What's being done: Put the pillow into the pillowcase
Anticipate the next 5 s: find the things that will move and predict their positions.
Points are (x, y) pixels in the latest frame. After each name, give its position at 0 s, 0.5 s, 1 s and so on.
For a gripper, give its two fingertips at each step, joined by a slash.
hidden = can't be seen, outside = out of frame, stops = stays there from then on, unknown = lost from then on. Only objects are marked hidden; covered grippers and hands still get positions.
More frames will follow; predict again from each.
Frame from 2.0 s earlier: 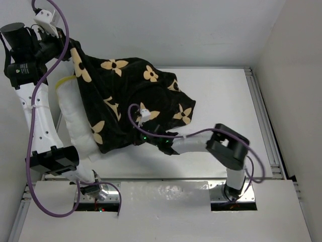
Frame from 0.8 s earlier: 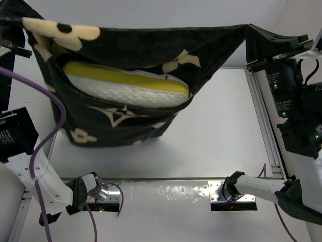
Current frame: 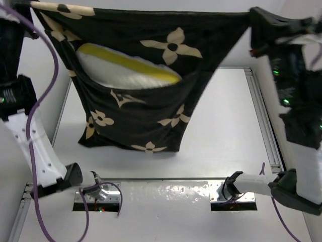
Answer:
black pillowcase with tan flowers: (140, 75) (111, 114) (104, 117) (99, 119) (101, 120) (101, 120) (119, 90) (148, 73) (143, 71) (156, 66) (158, 64)
white pillow with yellow band: (130, 86) (109, 128) hidden hidden hidden hidden (128, 99) (151, 84) (148, 81) (159, 71) (162, 72)
robot's left gripper: outside (47, 11)/(47, 11) (48, 15)/(48, 15) (44, 13)/(44, 13) (42, 16)/(42, 16) (43, 17)/(43, 17) (41, 21)/(41, 21) (38, 16)/(38, 16) (29, 6)/(29, 6) outside outside
robot's right gripper: (257, 6)/(257, 6) (216, 21)/(216, 21) (138, 124)/(148, 107) (122, 165)/(125, 149) (111, 179)/(115, 161) (105, 169)/(105, 169) (157, 99)/(157, 99) (207, 35)/(207, 35) (199, 26)/(199, 26) outside outside

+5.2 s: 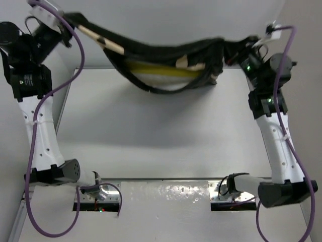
black pillowcase with tan flowers: (158, 63) (158, 67) (166, 51) (166, 116) (170, 135) (167, 131) (149, 108) (149, 108) (148, 106) (147, 99) (145, 96)
white pillow with yellow band: (164, 73) (164, 77) (176, 60) (166, 117) hidden hidden hidden hidden hidden hidden hidden
robot's left gripper: (76, 14)/(76, 14) (90, 57)/(90, 57) (76, 25)/(76, 25) (101, 115)/(106, 126) (103, 118)/(109, 130) (115, 107)/(123, 117) (100, 105)/(111, 113) (104, 89)/(118, 94) (116, 96)/(122, 99) (132, 120)/(137, 130) (97, 98)/(110, 104)
robot's right gripper: (220, 40)/(220, 40) (205, 60)/(205, 60) (223, 34)/(223, 34) (198, 134)/(205, 130) (202, 127)/(207, 128) (197, 124)/(202, 126) (148, 85)/(162, 84) (193, 115)/(203, 121) (176, 107)/(182, 112) (178, 57)/(188, 65) (193, 95)/(200, 97)

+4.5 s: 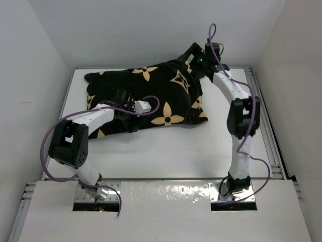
black pillowcase with tan flowers: (147, 98) (144, 96) (144, 96) (148, 102) (152, 108) stops
robot's left gripper: (131, 120)/(136, 130) (95, 98)/(108, 104) (81, 122)/(96, 122) (85, 125)/(85, 125) (80, 130)/(80, 130) (65, 106)/(75, 108) (83, 103)/(93, 103) (83, 105)/(93, 106) (83, 105)/(93, 106) (82, 107)/(92, 108) (81, 109)/(92, 110)
robot's right gripper: (179, 58)/(190, 66) (190, 96)/(199, 99) (187, 116)/(189, 116) (224, 125)/(224, 125) (227, 133)/(234, 147) (219, 91)/(227, 97) (209, 84)/(212, 86) (220, 78)/(220, 78) (210, 69)/(217, 80) (204, 81)/(204, 81) (218, 75)/(218, 75)

